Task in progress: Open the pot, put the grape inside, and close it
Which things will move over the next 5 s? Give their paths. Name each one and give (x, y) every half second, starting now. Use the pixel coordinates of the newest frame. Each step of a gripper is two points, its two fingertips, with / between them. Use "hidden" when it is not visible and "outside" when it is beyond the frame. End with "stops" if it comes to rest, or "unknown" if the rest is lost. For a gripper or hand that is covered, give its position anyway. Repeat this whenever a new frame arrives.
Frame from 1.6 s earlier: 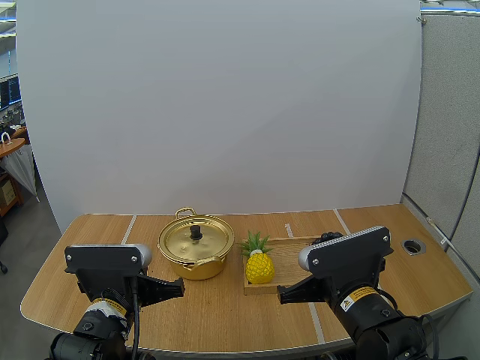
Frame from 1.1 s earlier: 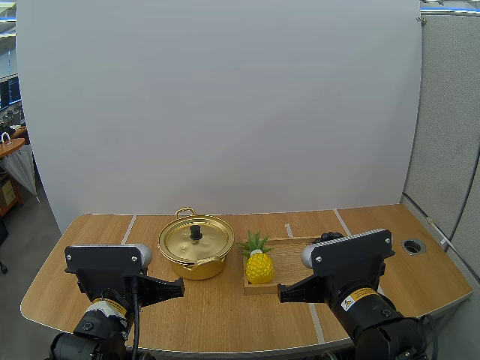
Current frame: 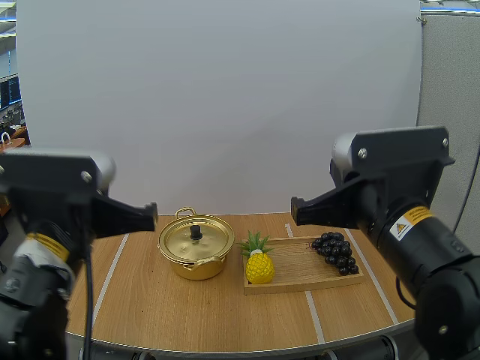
gold pot lid with black knob: (196, 238) (196, 238) (196, 238) (196, 238) (196, 238) (196, 238) (196, 238) (196, 238) (196, 238) (194, 237) (189, 160)
left gripper: (91, 214)/(83, 213) (114, 196)/(107, 195) (137, 178)/(131, 177) (154, 191)/(156, 179) (171, 204)/(182, 181) (182, 214)/(197, 191) (189, 223)/(203, 201) (195, 238)/(207, 215) (196, 239)/(208, 219) (196, 236)/(199, 229) (189, 157)/(193, 152)
right gripper: (343, 202)/(349, 196) (344, 208)/(352, 199) (345, 213)/(355, 202) (333, 217)/(338, 195) (321, 221)/(320, 188) (317, 222)/(313, 185) stops

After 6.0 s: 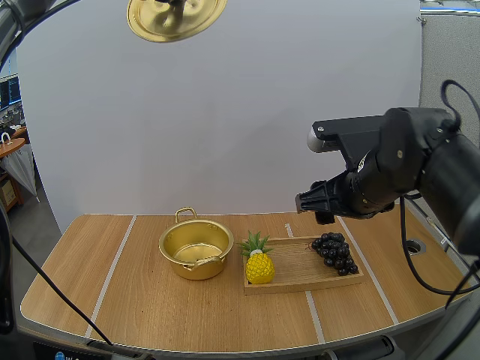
gold pot lid with black knob: (177, 5) (170, 1) stops
bunch of dark grapes: (335, 253) (335, 253) (335, 253) (335, 253) (335, 253) (335, 253) (335, 253) (338, 235) (341, 213) (312, 179) (239, 170)
right gripper: (323, 221)/(318, 186) (329, 221)/(324, 192) (335, 238)/(330, 212) (335, 260)/(330, 235) (332, 265)/(328, 239) (329, 267)/(327, 240) (328, 270)/(329, 244) (331, 251)/(334, 227) (335, 227)/(340, 206) (306, 192)/(313, 172) (233, 184)/(241, 163)

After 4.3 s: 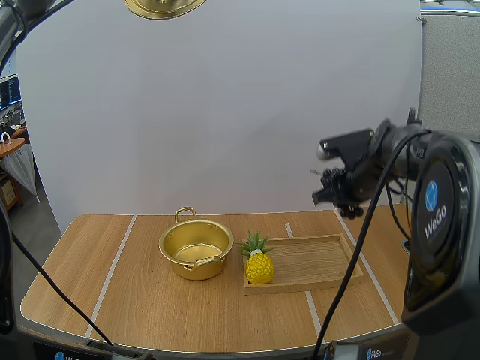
bunch of dark grapes: (341, 193) (269, 159) (193, 187) (196, 213) (198, 233) (196, 244) (195, 248) stops
right gripper: (335, 204)/(341, 185) (263, 174)/(271, 151) (187, 200)/(196, 179) (189, 225)/(198, 205) (192, 244)/(200, 225) (192, 255)/(200, 236) (189, 254)/(199, 234) (186, 240)/(196, 220) (181, 224)/(189, 202) (210, 219)/(203, 191) (250, 239)/(232, 204)

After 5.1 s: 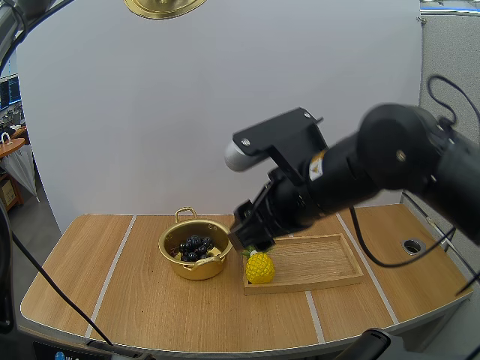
gold pot lid with black knob: (168, 0) (168, 0) (168, 0) (168, 3) (171, 17) (173, 31) (177, 64) (183, 162) (188, 220) (191, 227) (193, 234)
left gripper: outside outside outside outside outside outside (175, 60)/(181, 51) (182, 159)/(187, 150) (188, 218)/(192, 210) (191, 226)/(195, 218) (195, 232)/(198, 226)
right gripper: (261, 248)/(241, 212) (290, 287)/(268, 252) (306, 294)/(289, 264) (305, 292)/(288, 263) stops

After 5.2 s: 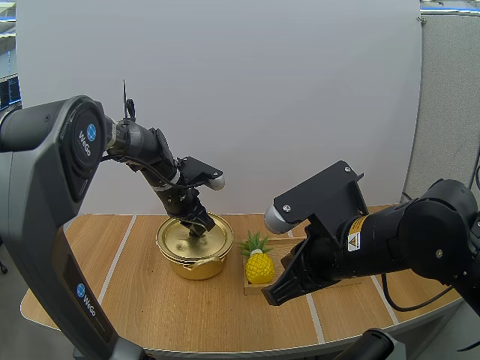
left gripper: (196, 235)/(199, 228) (197, 236)/(201, 229) (194, 238)/(212, 217) (186, 209)/(206, 185) (167, 187)/(194, 153) (129, 229)/(182, 192) (127, 285)/(189, 251) (124, 289)/(163, 274) (121, 244)/(148, 232) (123, 249)/(144, 235) (134, 262)/(147, 251)
right gripper: (303, 290)/(286, 262) (303, 290)/(286, 262) (303, 290)/(286, 262) (307, 288)/(289, 259) (307, 288)/(289, 259) (307, 288)/(290, 259) (331, 278)/(306, 248) (348, 269)/(317, 241) (341, 241)/(311, 218) (331, 256)/(307, 243) (322, 270)/(307, 267)

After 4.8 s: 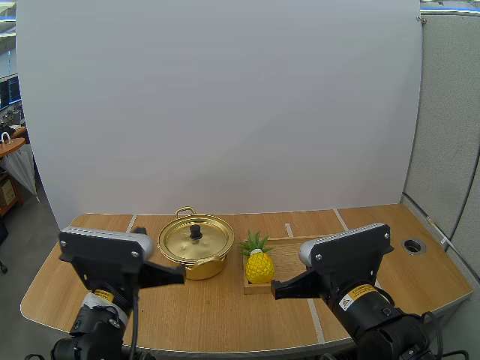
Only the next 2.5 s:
left gripper: (124, 253)/(143, 236) (149, 275)/(154, 274) (149, 275)/(153, 274) (145, 273)/(149, 273) (142, 272)/(147, 272) (140, 270)/(145, 270)
right gripper: (325, 265)/(305, 259) (319, 279)/(311, 278) (318, 279)/(312, 279) (318, 279)/(312, 279) (320, 278)/(314, 278) (323, 277)/(317, 277)

